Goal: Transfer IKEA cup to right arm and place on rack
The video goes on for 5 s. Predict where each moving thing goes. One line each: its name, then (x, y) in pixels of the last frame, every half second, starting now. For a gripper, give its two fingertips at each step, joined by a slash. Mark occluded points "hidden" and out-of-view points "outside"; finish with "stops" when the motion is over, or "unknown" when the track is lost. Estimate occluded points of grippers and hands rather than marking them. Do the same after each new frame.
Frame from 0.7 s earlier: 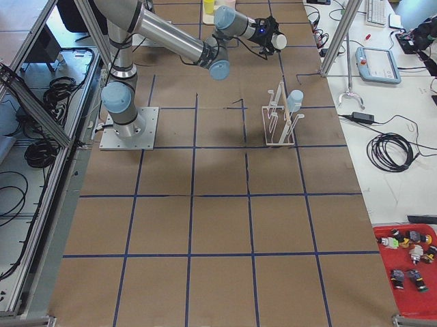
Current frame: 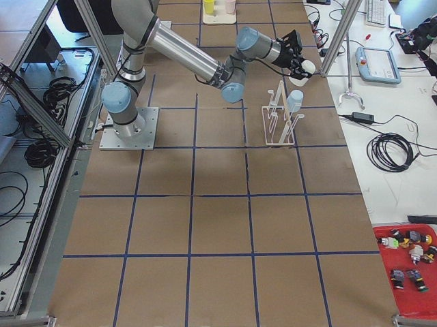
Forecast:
white cup: (302, 73) (306, 84) (309, 95) (311, 105) (307, 109) (303, 114) (299, 121) stops
robot's right gripper: (308, 63)/(310, 75) (321, 82)/(324, 93) (323, 92)/(326, 103) (318, 96)/(320, 107) (312, 103)/(314, 113) (308, 103)/(311, 117) (309, 96)/(312, 111) (309, 76)/(313, 92) (294, 62)/(298, 77) (273, 53)/(276, 68) (252, 48)/(252, 62)

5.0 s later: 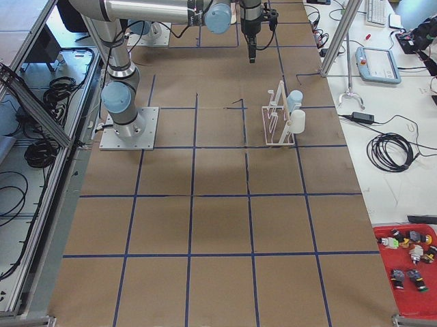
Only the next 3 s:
robot's right gripper: (252, 48)/(253, 62) (235, 38)/(236, 51) (229, 40)/(228, 54) stops

